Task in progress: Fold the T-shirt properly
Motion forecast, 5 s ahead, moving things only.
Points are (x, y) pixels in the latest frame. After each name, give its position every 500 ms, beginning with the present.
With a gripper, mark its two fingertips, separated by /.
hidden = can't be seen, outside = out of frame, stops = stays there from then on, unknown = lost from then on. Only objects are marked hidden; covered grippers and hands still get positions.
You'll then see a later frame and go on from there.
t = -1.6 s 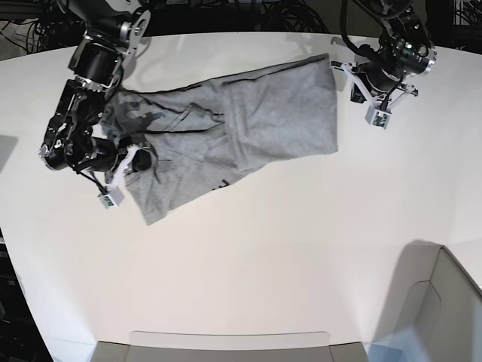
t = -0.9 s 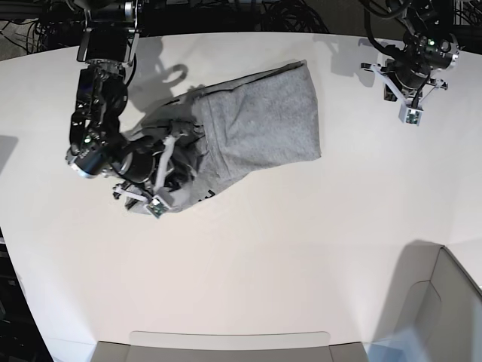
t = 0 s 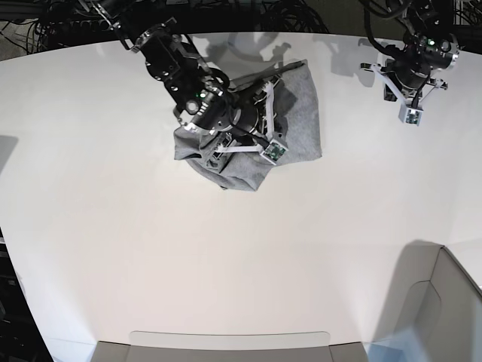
grey T-shirt with black lettering: (252, 128) (254, 126) (255, 123) stops
robot's left gripper: (381, 96)/(381, 95) (381, 92)/(380, 92) (380, 91)/(380, 91) (380, 93)/(380, 92) (380, 92)/(380, 92) (377, 86)/(376, 86) (377, 86)/(376, 86) (377, 86)/(377, 86) (377, 86)/(377, 86) (358, 109)/(358, 109) (287, 117)/(287, 116)
robot's right gripper: (273, 129)/(270, 132) (302, 102)/(293, 118) (288, 148)/(275, 165) (193, 189)/(193, 190) (243, 104)/(243, 104) (265, 82)/(265, 82) (227, 144)/(226, 145) (272, 145)/(271, 145) (320, 168)/(320, 169) (203, 186)/(203, 186) (163, 154)/(163, 155)

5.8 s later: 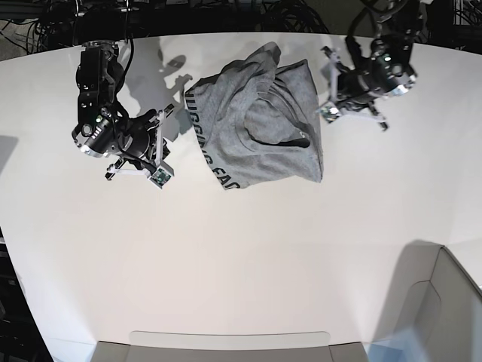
grey T-shirt with black lettering: (258, 122) (258, 121) (258, 121) (258, 120) (258, 120) (275, 136) (271, 133) (272, 134) (287, 148) (301, 161) (319, 171)
robot's left gripper: (333, 99)/(332, 98) (266, 120)/(265, 120) (271, 90)/(271, 89) (314, 95)/(313, 94) (267, 83)/(266, 83) (316, 105)/(316, 104) (299, 154)/(299, 154) (286, 173)/(285, 173) (236, 99)/(235, 98) (305, 108)/(305, 107) (291, 155)/(290, 154)
robot's right gripper: (163, 154)/(163, 154) (164, 154)/(164, 155) (163, 150)/(162, 150) (163, 151)/(162, 151) (179, 165)/(178, 165) (217, 151)/(217, 151) (251, 94)/(251, 94) (172, 143)/(172, 143) (150, 150)/(150, 150) stops

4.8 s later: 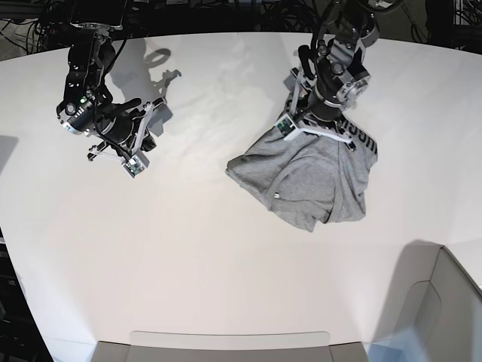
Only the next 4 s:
grey T-shirt with black lettering: (310, 170) (333, 174) (355, 178) (367, 178) stops
robot's left gripper: (311, 127)/(311, 127) (280, 162)/(279, 161) (326, 183)/(326, 183) (358, 221)/(358, 221) (387, 134)/(386, 134) (385, 73)/(385, 73) (388, 11)/(388, 11) outside outside
robot's right gripper: (150, 147)/(150, 147) (150, 135)/(150, 135) (150, 127)/(150, 127) (156, 165)/(156, 165) (165, 116)/(164, 116) (160, 65)/(160, 66) (166, 8)/(166, 8) (119, 22)/(119, 22) (130, 12)/(129, 12)

